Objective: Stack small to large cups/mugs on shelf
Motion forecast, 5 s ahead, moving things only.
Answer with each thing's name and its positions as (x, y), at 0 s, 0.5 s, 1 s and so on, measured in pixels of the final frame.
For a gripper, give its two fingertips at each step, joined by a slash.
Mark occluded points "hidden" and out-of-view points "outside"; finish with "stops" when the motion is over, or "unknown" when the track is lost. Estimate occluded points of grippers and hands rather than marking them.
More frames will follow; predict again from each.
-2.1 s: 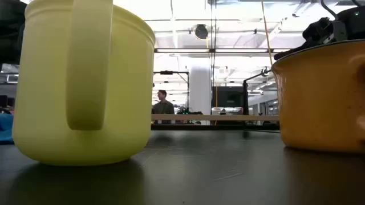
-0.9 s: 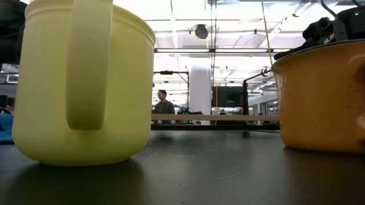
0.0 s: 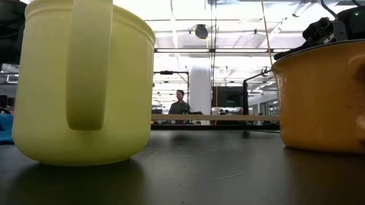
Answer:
right gripper: (275, 57)/(287, 76) (275, 57)/(287, 76) (275, 57)/(287, 76) (275, 57)/(287, 76) (275, 57)/(287, 76) (275, 57)/(287, 76) (274, 54)/(287, 74) (274, 51)/(286, 72) (274, 49)/(286, 70) (274, 46)/(286, 68) (276, 41)/(288, 64)

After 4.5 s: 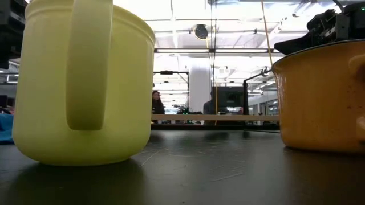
left gripper: (97, 58)/(83, 74) (97, 58)/(83, 73) (97, 57)/(83, 73) (98, 42)/(84, 59) (99, 35)/(85, 53) (100, 29)/(85, 47) (100, 27)/(86, 46) (100, 27)/(86, 45) (99, 26)/(85, 44) (97, 29)/(83, 47) (96, 34)/(82, 52)
right gripper: (274, 46)/(286, 68) (277, 41)/(288, 64) (279, 36)/(290, 59) (278, 40)/(289, 63) (278, 43)/(288, 65) (278, 45)/(288, 67) (278, 46)/(287, 68) (278, 46)/(287, 68) (278, 47)/(287, 68) stops

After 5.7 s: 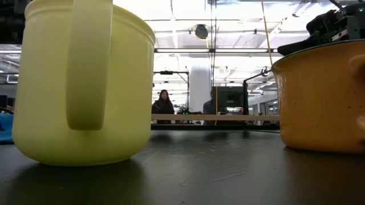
right gripper: (278, 50)/(287, 71) (279, 29)/(286, 55) (282, 5)/(278, 33) (289, 0)/(272, 15) (295, 12)/(273, 27) (301, 30)/(276, 47) (314, 54)/(284, 64) (316, 68)/(287, 75) (307, 74)/(285, 79) (296, 77)/(284, 81) (293, 78)/(284, 82)

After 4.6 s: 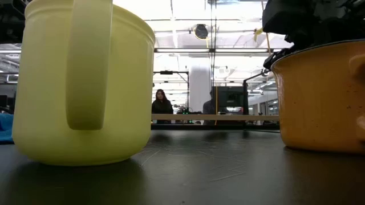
orange enamel mug: (335, 96) (337, 95) (338, 95) (329, 77) (317, 54) (296, 36) (266, 32) (235, 30) (205, 40) (188, 52) (187, 66)
right gripper: (294, 78)/(284, 81) (293, 78)/(284, 82) (291, 79)/(284, 82) (286, 64)/(279, 69) (280, 45)/(272, 51) (269, 29)/(262, 35) (251, 23)/(247, 28) (229, 22)/(226, 26) (206, 34)/(204, 37) (192, 47)/(190, 49) (191, 61)/(190, 63)

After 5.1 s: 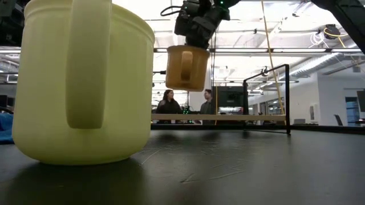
orange enamel mug: (187, 68) (187, 72) (184, 79) (185, 83) (185, 86) (184, 89) (184, 92) stops
right gripper: (191, 64)/(189, 65) (190, 68)/(188, 69) (187, 75)/(185, 76) (188, 78)/(186, 80) (188, 81)/(186, 83) (187, 84)/(186, 85) (187, 86)/(185, 88) (186, 88)/(185, 89) (185, 89)/(187, 90) (182, 89)/(188, 89) (181, 89)/(190, 88)

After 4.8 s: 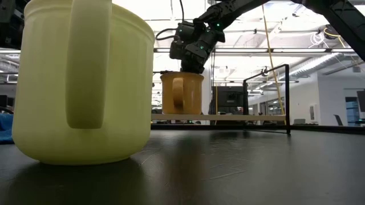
left gripper: (94, 46)/(80, 64) (94, 46)/(80, 64) (94, 46)/(80, 64) (94, 45)/(80, 63) (94, 44)/(80, 62) (94, 43)/(80, 61) (94, 42)/(80, 60) (94, 41)/(80, 59) (94, 41)/(80, 59) (97, 39)/(83, 57) (118, 2)/(100, 24)
right gripper: (181, 89)/(189, 88) (181, 89)/(190, 88) (180, 72)/(197, 68) (194, 52)/(211, 53) (211, 36)/(227, 41) (240, 34)/(253, 46) (269, 32)/(280, 52) (282, 42)/(292, 65) (283, 49)/(294, 73) (283, 60)/(295, 83) (283, 58)/(294, 81)

